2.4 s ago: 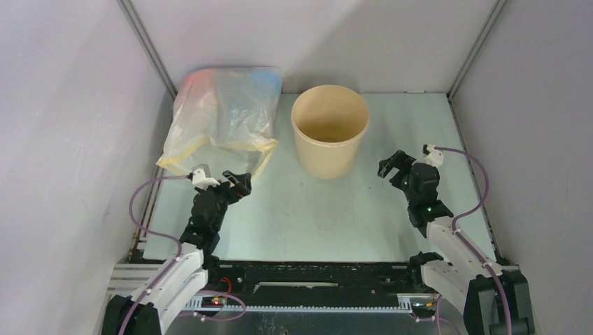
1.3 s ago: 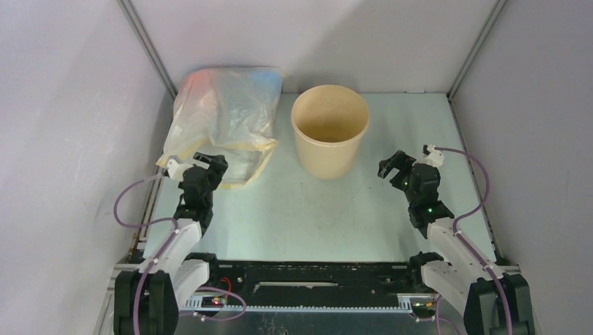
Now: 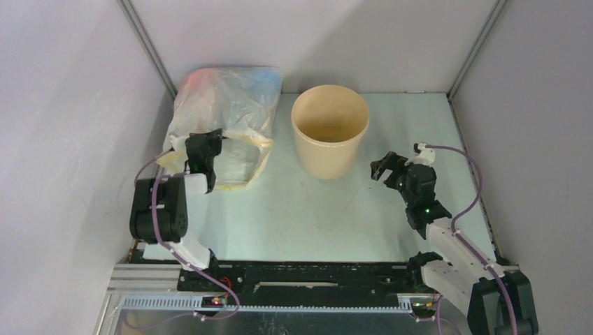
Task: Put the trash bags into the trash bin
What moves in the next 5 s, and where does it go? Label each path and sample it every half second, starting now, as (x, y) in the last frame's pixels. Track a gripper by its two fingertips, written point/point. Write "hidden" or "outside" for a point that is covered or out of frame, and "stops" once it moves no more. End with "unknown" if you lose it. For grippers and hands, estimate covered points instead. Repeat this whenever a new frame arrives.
clear plastic bag with yellow rim: (223, 125) (233, 127) (245, 142) (244, 146) (245, 150) (249, 159) (258, 168) (257, 171) (252, 172) stops
black trash bag: hidden hidden (244, 148) (238, 151) (239, 156) (249, 164) (262, 171) (261, 181) (257, 187) (258, 189) (266, 196)
robot's left gripper: (220, 129)/(220, 129) (240, 118)/(240, 118) (252, 103)/(252, 103) (241, 125)/(241, 125) (236, 134)/(236, 134) (256, 138)/(256, 138) (289, 142)/(289, 142) (269, 151)/(269, 151) (264, 165)/(264, 165) (259, 165)/(259, 165) (249, 166)/(249, 166)
robot's right gripper: (372, 163)/(394, 169) (361, 165)/(384, 165) (339, 179)/(363, 168) (274, 203)/(289, 186) (243, 211)/(252, 195) (249, 202)/(257, 188) (281, 202)/(292, 190) (265, 193)/(282, 181) (256, 182)/(271, 175) (261, 193)/(261, 193) (266, 197)/(266, 197)

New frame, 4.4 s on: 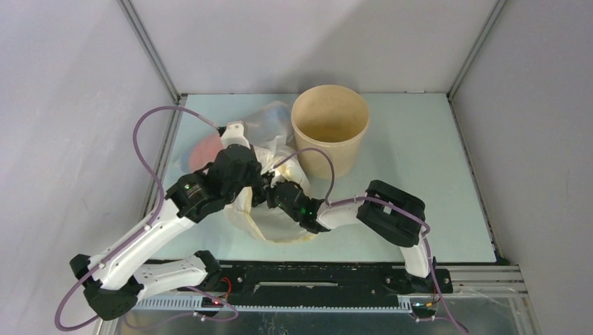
clear plastic bag with yellow rim: (249, 171) (249, 170) (252, 169) (250, 169) (239, 140) (237, 132) (236, 139) (234, 147) (231, 148) (225, 148) (221, 148)
black trash bag: (257, 188) (265, 194) (280, 196) (336, 195) (358, 196) (340, 207) (327, 211) (317, 213) (318, 208) stops
robot's left gripper: (260, 165)/(260, 165) (248, 163)/(248, 163) (253, 172)/(253, 172) (253, 177)/(253, 177) (232, 132)/(232, 132) (222, 108)/(222, 108) (198, 134)/(199, 133) (206, 142)/(228, 125) (249, 158)/(266, 151) (255, 171)/(267, 165) (219, 178)/(230, 165)
robot's right gripper: (262, 188)/(262, 188) (264, 201)/(264, 201) (297, 177)/(297, 177) (356, 174)/(356, 174) (366, 183)/(366, 183) (346, 194)/(346, 194) (333, 198)/(333, 198) (319, 211)/(338, 199) (345, 211)/(366, 203) stops

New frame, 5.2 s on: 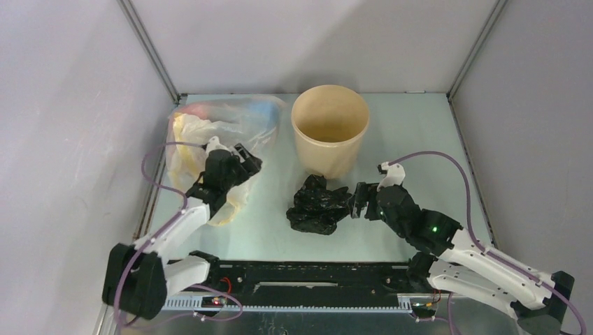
black trash bag: (317, 207) (317, 207) (317, 207) (318, 207) (320, 203) (308, 182) (303, 209) (298, 218) (295, 218) (293, 218) (312, 206)
robot's left gripper: (243, 171)/(260, 161) (276, 183)/(294, 181) (295, 181)/(312, 180) (302, 179)/(315, 179) (291, 180)/(291, 180) (270, 167)/(270, 167) (275, 197)/(275, 197) (276, 206)/(276, 206) (272, 206)/(272, 206) (262, 203)/(262, 203) (256, 197)/(256, 197)
robot's right gripper: (348, 200)/(372, 198) (350, 194)/(367, 202) (350, 194)/(358, 202) (351, 193)/(351, 193) (355, 194)/(355, 194) (330, 224)/(331, 223) (330, 232)/(347, 222) (324, 216)/(342, 206) (312, 204)/(328, 193) (320, 196)/(320, 196) (369, 183)/(373, 182)

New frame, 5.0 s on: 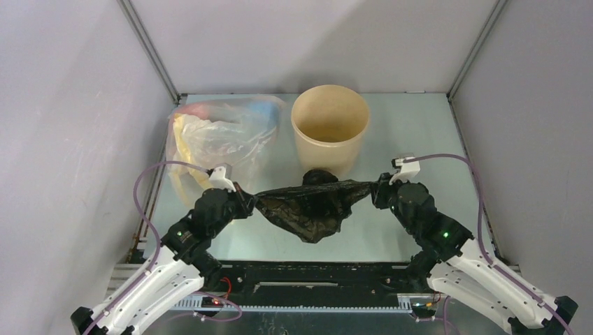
black trash bag: (312, 205) (308, 213) (306, 214) (303, 215) (299, 218) (299, 221) (299, 222) (297, 220) (296, 214) (295, 203) (293, 204)
robot's left gripper: (256, 197)/(256, 197) (261, 197)/(261, 197) (260, 199)/(260, 199) (249, 186)/(269, 186) (290, 178)/(308, 195) (314, 177)/(327, 199) (326, 192)/(326, 192) (322, 182)/(322, 182) (305, 169)/(305, 169) (275, 155)/(275, 155) (284, 163)/(284, 163)
robot's right gripper: (369, 183)/(374, 182) (347, 204)/(370, 197) (345, 209)/(358, 205) (343, 200)/(343, 200) (339, 201)/(339, 201) (336, 202)/(336, 202) (334, 203)/(337, 201) (321, 218)/(341, 204) (323, 220)/(343, 213) (353, 219)/(361, 217) (333, 217)/(348, 207)

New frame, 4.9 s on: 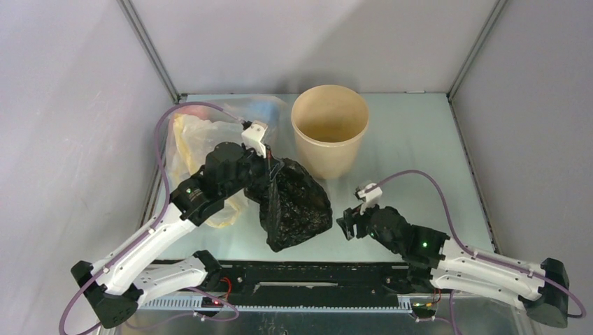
black trash bag: (292, 204) (296, 205) (303, 209) (312, 214) (320, 214) (323, 212) (326, 209) (330, 208) (331, 210) (333, 208) (336, 203)
robot's left gripper: (283, 162)/(283, 162) (289, 168)/(289, 168) (288, 169)/(288, 169) (285, 174)/(285, 174) (276, 182)/(294, 193) (281, 191)/(297, 198) (295, 188)/(295, 188) (305, 190)/(305, 190) (308, 190)/(308, 190) (309, 189)/(309, 189) (315, 180)/(315, 180)
robot's right gripper: (337, 219)/(352, 210) (319, 209)/(334, 196) (321, 198)/(322, 197) (331, 190)/(331, 190) (340, 189)/(340, 189) (342, 192)/(342, 192) (359, 184)/(362, 182) (356, 190)/(367, 184) (322, 206)/(322, 206) (322, 204)/(322, 204) (321, 198)/(321, 198)

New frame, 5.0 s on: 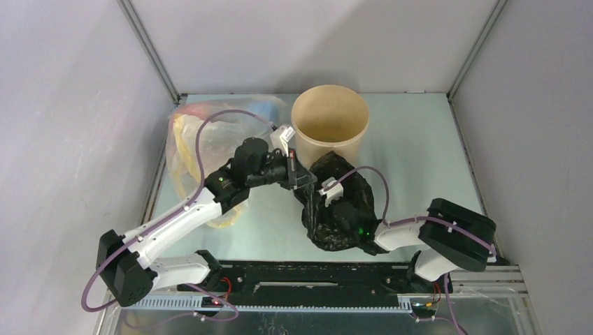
black trash bag: (336, 203) (337, 196) (331, 193) (323, 195) (321, 204) (320, 213) (318, 214) (316, 215) (315, 215) (314, 170) (323, 146)
robot's left gripper: (316, 178)/(316, 178) (324, 167)/(324, 167) (312, 166)/(312, 166) (315, 169)/(315, 169) (306, 169)/(306, 169) (296, 197)/(296, 197) (289, 201)/(289, 201) (284, 199)/(284, 199) (281, 198)/(281, 198) (263, 134)/(263, 134) (252, 177)/(252, 177)
robot's right gripper: (321, 199)/(321, 199) (322, 202)/(322, 202) (326, 199)/(326, 199) (323, 191)/(323, 191) (335, 193)/(335, 193) (348, 197)/(364, 194) (357, 202)/(378, 209) (360, 212)/(376, 223) (359, 223)/(363, 227) (372, 151)/(372, 151) (372, 177)/(372, 177)

